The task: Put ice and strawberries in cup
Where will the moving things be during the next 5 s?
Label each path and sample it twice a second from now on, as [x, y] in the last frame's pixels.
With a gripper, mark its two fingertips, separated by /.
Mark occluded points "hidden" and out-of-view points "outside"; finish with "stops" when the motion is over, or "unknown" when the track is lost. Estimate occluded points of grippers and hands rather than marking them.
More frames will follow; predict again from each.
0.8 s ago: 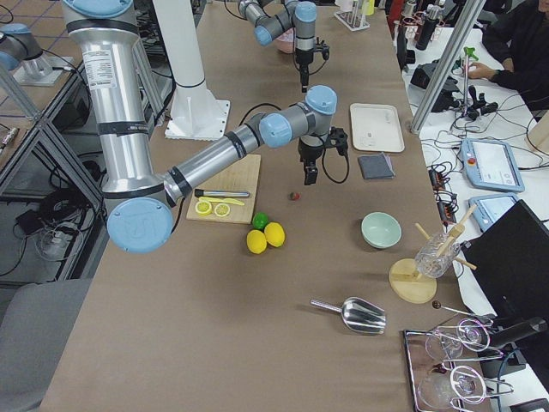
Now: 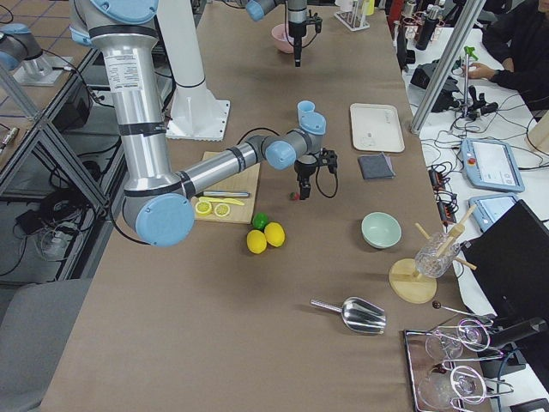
small red strawberry: [294, 197] [294, 197] [295, 192] [296, 188] [295, 152] [291, 112] [298, 104] hidden hidden hidden hidden
robot's left gripper: [298, 59]/[297, 68] [298, 59]/[297, 68] [298, 58]/[297, 67] [299, 56]/[299, 65] [313, 41]/[311, 51] [317, 27]/[315, 38] [316, 21]/[314, 32] [316, 21]/[314, 32] [316, 21]/[314, 32] [320, 8]/[317, 19] outside
robot's right gripper: [299, 182]/[302, 200] [292, 186]/[296, 201] [292, 191]/[295, 203] [293, 192]/[294, 197] [294, 146]/[295, 152] [291, 108]/[291, 113] [297, 102]/[297, 107] [303, 101]/[303, 106] [303, 98]/[304, 110] [311, 95]/[312, 110] [316, 131]/[321, 148]

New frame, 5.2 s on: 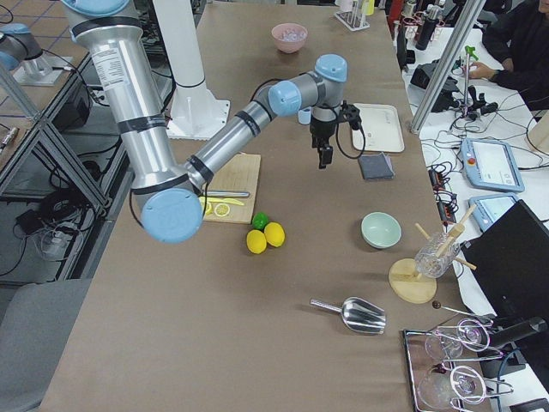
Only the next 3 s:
robot's right gripper: [315, 152]/[322, 172] [291, 217]/[299, 244] [269, 247]/[276, 277] [265, 259]/[272, 290] stops

